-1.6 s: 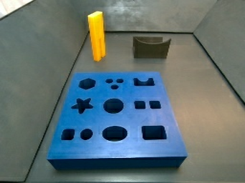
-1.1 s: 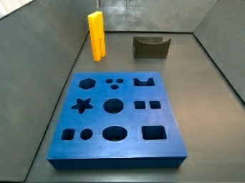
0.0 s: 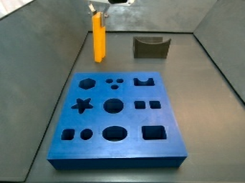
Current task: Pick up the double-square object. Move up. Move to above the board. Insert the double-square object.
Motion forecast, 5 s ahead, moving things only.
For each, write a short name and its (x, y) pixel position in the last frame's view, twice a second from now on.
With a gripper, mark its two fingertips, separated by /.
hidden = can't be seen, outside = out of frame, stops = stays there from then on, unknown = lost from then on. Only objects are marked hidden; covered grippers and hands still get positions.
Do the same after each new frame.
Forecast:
yellow double-square peg: (99, 37) (99, 37) (99, 36) (97, 30) (95, 19) (92, 9) (90, 1) (92, 0) (103, 0) (118, 3) (123, 7)
gripper: (107, 27)/(93, 25) (106, 27)/(95, 26) (106, 26)/(95, 24) (106, 20)/(94, 19) (104, 5)/(92, 4) outside outside outside outside outside outside

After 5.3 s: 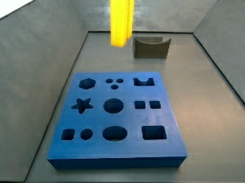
yellow double-square peg: (122, 10) (131, 22) (143, 30) (156, 37) (155, 45) (162, 50) (152, 63) (158, 68) (154, 70) (151, 70) (157, 70)
gripper: outside outside outside (170, 14)/(152, 9) (162, 31)/(153, 23) (169, 36)/(161, 28) (159, 50)/(153, 41) (164, 57)/(157, 48) (156, 59)/(151, 50) (153, 59)/(148, 49) (160, 59)/(154, 49)

